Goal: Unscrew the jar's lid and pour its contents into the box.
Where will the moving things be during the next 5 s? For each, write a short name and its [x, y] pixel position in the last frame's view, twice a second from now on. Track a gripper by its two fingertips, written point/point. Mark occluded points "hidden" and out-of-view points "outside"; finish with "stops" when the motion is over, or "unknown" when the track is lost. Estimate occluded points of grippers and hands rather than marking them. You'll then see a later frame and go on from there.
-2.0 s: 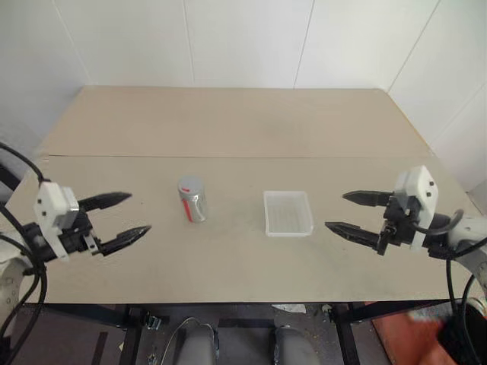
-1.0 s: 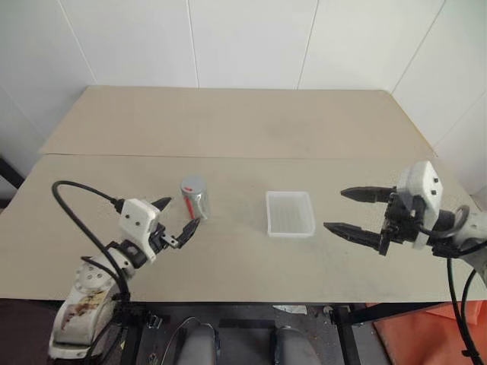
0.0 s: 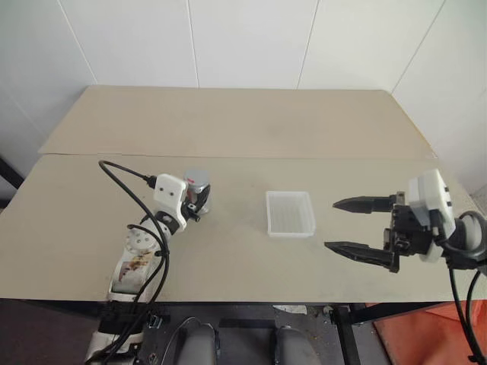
silver jar with red stripe: [198, 195] [215, 173] [239, 182] [243, 184] [246, 195] [234, 187] [237, 179] [234, 176] [226, 178] [233, 174] [228, 175]
grey lid with red mark: [196, 178] [212, 151] [237, 158] [241, 160] [247, 169] [233, 162] [237, 158] [234, 154] [224, 155] [231, 151] [226, 151]
left gripper: [190, 179]/[210, 185] [216, 154]/[229, 171] [240, 161]/[251, 184] [244, 162]/[254, 186] [251, 171]/[258, 200] [236, 164]/[245, 191] [240, 159]/[249, 182] [236, 156]/[246, 179] [228, 158]/[238, 181] [234, 154]/[244, 178] [229, 155]/[240, 178]
right gripper: [333, 205]/[323, 243] [284, 145]/[267, 179] [244, 137]/[223, 165] [232, 143]/[216, 165] [223, 155]/[234, 184] [255, 135]/[255, 172] [245, 126]/[224, 158] [240, 133]/[219, 161] [268, 127]/[247, 157] [226, 125]/[207, 162] [254, 124]/[235, 156]

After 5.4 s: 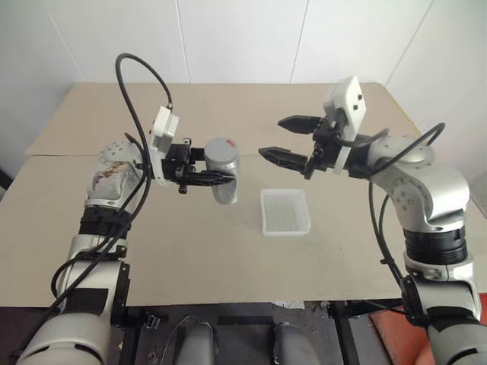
silver jar with red stripe: [224, 175] [229, 175] [233, 173] [230, 175] [228, 176] [229, 177] [229, 177] [227, 183] [230, 174] [240, 160] [285, 145]
grey lid with red mark: [221, 151] [226, 150] [231, 149] [228, 151] [226, 152] [228, 153] [228, 153] [266, 108] [336, 190] [348, 222] [356, 227]
left gripper: [226, 155]/[236, 178] [230, 154]/[240, 177] [234, 154]/[243, 176] [231, 155]/[241, 178] [230, 156]/[240, 179] [231, 157]/[241, 180] [231, 157]/[241, 181] [230, 166]/[239, 189] [233, 158]/[243, 179] [243, 148]/[253, 170] [299, 150]/[296, 160]
right gripper: [277, 123]/[258, 151] [248, 125]/[229, 155] [218, 123]/[199, 154] [249, 127]/[229, 157] [262, 132]/[243, 162] [233, 134]/[214, 165] [221, 138]/[205, 163] [254, 99]/[242, 113] [328, 181]/[317, 189] [349, 194]/[328, 208] [329, 197]/[313, 214]

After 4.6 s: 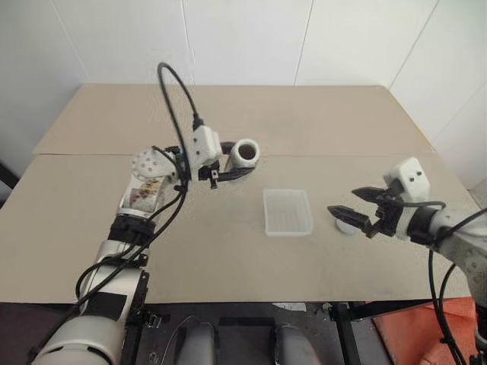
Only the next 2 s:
silver jar with red stripe: [243, 157] [296, 141] [300, 164] [251, 161] [210, 173]
grey lid with red mark: [348, 224] [358, 228] [354, 226] [350, 225] [348, 224]
left gripper: [245, 146]/[255, 168] [313, 151]/[307, 157] [314, 176]/[308, 179] [253, 161]/[262, 165] [202, 163]/[222, 167]
right gripper: [351, 192]/[327, 208] [324, 198]/[310, 216] [326, 192]/[311, 209] [324, 187]/[309, 208] [325, 182]/[307, 207]

